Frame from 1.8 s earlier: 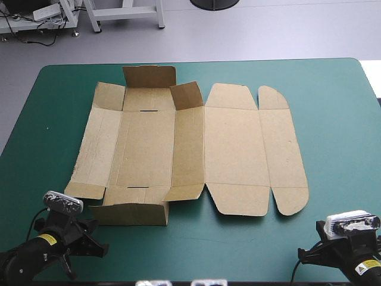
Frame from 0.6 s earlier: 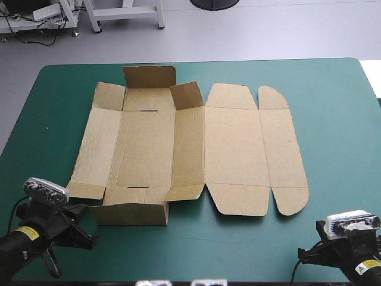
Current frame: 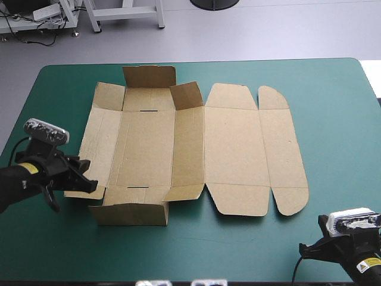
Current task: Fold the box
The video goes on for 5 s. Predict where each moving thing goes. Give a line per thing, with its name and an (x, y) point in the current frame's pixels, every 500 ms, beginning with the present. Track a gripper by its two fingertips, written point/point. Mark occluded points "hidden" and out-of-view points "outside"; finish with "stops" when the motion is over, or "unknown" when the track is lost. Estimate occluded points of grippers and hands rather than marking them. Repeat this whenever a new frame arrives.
brown cardboard box: (188, 149) (188, 149) (188, 149) (188, 149) (188, 149) (189, 150) (190, 150) (192, 149) (215, 142) (221, 140) (223, 139)
left gripper: (89, 160)/(90, 163) (84, 144)/(86, 147) (80, 150)/(83, 154) (77, 157)/(82, 166) (79, 154)/(85, 167) (84, 161)/(90, 177) (78, 158)/(83, 174) (84, 160)/(90, 175) (108, 151)/(112, 164) (114, 151)/(116, 164) (116, 153)/(118, 164)

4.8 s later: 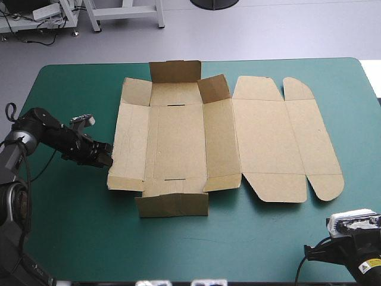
brown cardboard box: (223, 139) (223, 139) (223, 140) (225, 140) (213, 129) (200, 125) (214, 156) (213, 187) (220, 198) (227, 200) (226, 200)
left gripper: (114, 153)/(117, 165) (117, 153)/(120, 164) (122, 154)/(125, 163) (135, 158)/(138, 163) (124, 147)/(126, 150) (110, 125)/(112, 128) (125, 123)/(127, 126) (149, 127)/(151, 129) (169, 126)/(171, 128) (181, 122)/(182, 124) (183, 122)/(184, 125)
right gripper: (326, 240)/(329, 238) (326, 240)/(329, 238) (326, 240)/(329, 238) (326, 240)/(329, 238) (326, 240)/(329, 238) (327, 236)/(330, 235) (331, 233)/(334, 231) (333, 231)/(336, 230) (337, 198)/(340, 196) (341, 150)/(343, 147) (338, 106)/(340, 103)

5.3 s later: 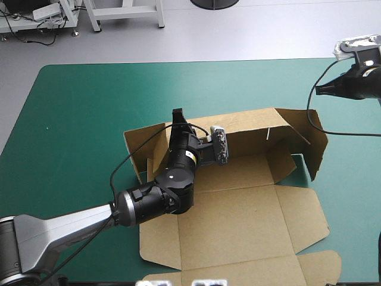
brown cardboard box: (227, 200) (227, 200) (226, 200) (226, 200) (225, 200) (225, 200) (224, 200) (225, 200) (225, 200) (229, 198) (233, 195)
right gripper: (330, 89)/(332, 86) (318, 101)/(320, 98) (306, 113)/(308, 111) (303, 127)/(303, 124) (299, 141)/(299, 138) (295, 148)/(295, 145) (292, 154)/(292, 151) (292, 161)/(292, 158) (289, 158)/(289, 155) (277, 151)/(277, 148) (271, 143)/(270, 140)

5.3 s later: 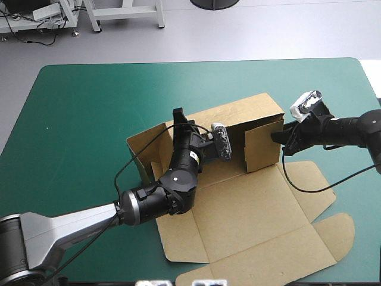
brown cardboard box: (236, 193) (240, 187) (240, 185) (240, 184) (238, 185) (236, 186) (230, 188) (230, 191) (237, 194) (245, 191) (248, 186)
left gripper: (190, 123)/(192, 127) (194, 122)/(195, 126) (195, 122)/(196, 126) (196, 121)/(198, 125) (209, 126)/(214, 128) (223, 131)/(230, 131) (191, 103)/(208, 112) (143, 81)/(163, 91) (89, 76)/(104, 83) (80, 97)/(91, 105) (81, 100)/(93, 108)
right gripper: (272, 138)/(271, 135) (265, 131)/(264, 127) (267, 123)/(267, 119) (267, 120)/(267, 117) (266, 121)/(266, 117) (266, 122)/(265, 118) (266, 123)/(266, 119) (271, 126)/(272, 123) (284, 130)/(285, 127) (288, 124)/(291, 121) (271, 111)/(273, 108)

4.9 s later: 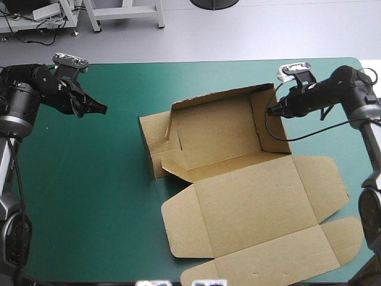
brown cardboard box: (248, 189) (247, 186) (245, 191) (245, 191) (245, 191) (245, 191) (245, 191) (245, 190) (241, 177) (233, 139) (236, 117)
left gripper: (81, 99)/(92, 108) (82, 102)/(93, 110) (83, 103)/(94, 111) (83, 103)/(94, 111) (83, 103)/(94, 111) (83, 103)/(94, 111) (83, 103)/(95, 111) (83, 103)/(95, 111) (84, 103)/(94, 110) (91, 98)/(97, 103) (110, 82)/(113, 86)
right gripper: (275, 114)/(277, 111) (265, 113)/(268, 110) (265, 115)/(269, 113) (267, 104)/(274, 102) (269, 110)/(277, 106) (270, 116)/(277, 112) (266, 122)/(273, 118) (263, 123)/(267, 120) (263, 111)/(267, 108) (268, 73)/(271, 70) (283, 49)/(286, 46)

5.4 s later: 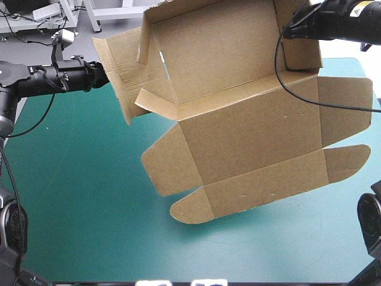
brown cardboard box: (238, 100) (242, 103) (246, 104) (247, 106) (236, 112) (218, 117) (205, 120) (195, 134) (185, 180) (182, 183) (180, 184)
left gripper: (123, 71)/(124, 73) (132, 67)/(133, 70) (141, 66)/(142, 69) (152, 71)/(153, 75) (153, 74)/(154, 77) (146, 71)/(147, 75) (134, 71)/(136, 77) (126, 81)/(131, 89) (128, 113)/(130, 122) (130, 117)/(132, 126) (132, 120)/(134, 129)
right gripper: (293, 32)/(296, 29) (291, 33)/(294, 29) (288, 35)/(291, 31) (284, 38)/(286, 34) (273, 42)/(276, 39) (252, 50)/(255, 46) (237, 53)/(240, 50) (229, 62)/(232, 58) (229, 116)/(232, 113) (226, 122)/(230, 119) (224, 126)/(227, 123)

